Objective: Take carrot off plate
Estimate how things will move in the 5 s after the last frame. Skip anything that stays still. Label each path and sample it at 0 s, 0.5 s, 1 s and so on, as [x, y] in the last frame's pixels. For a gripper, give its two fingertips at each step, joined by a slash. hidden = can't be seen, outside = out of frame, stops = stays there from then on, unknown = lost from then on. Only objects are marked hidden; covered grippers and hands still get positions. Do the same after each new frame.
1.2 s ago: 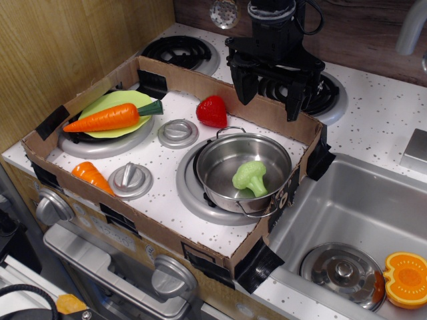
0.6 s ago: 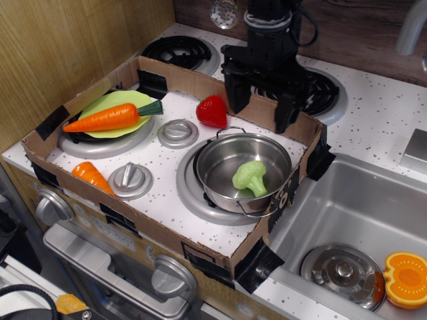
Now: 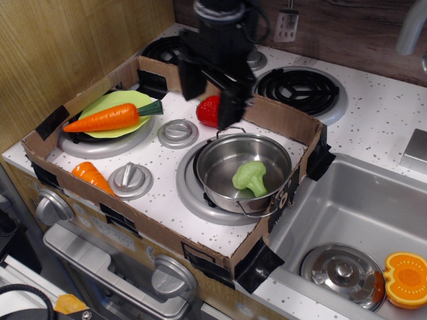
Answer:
orange toy carrot with green stem: [113, 117] [113, 117] [113, 117] [113, 117] [112, 113] [108, 108] [129, 112] [152, 124] [154, 143] [155, 149] [163, 149]
black robot gripper: [191, 99]/[226, 128] [148, 90]/[168, 122] [122, 97]/[134, 126] [114, 102]/[125, 128] [111, 107]/[118, 127] [108, 105]/[114, 121] [124, 109]/[141, 124] [142, 119]/[169, 134] [144, 140]/[171, 155] [146, 146]/[172, 160] [154, 143]/[181, 157]

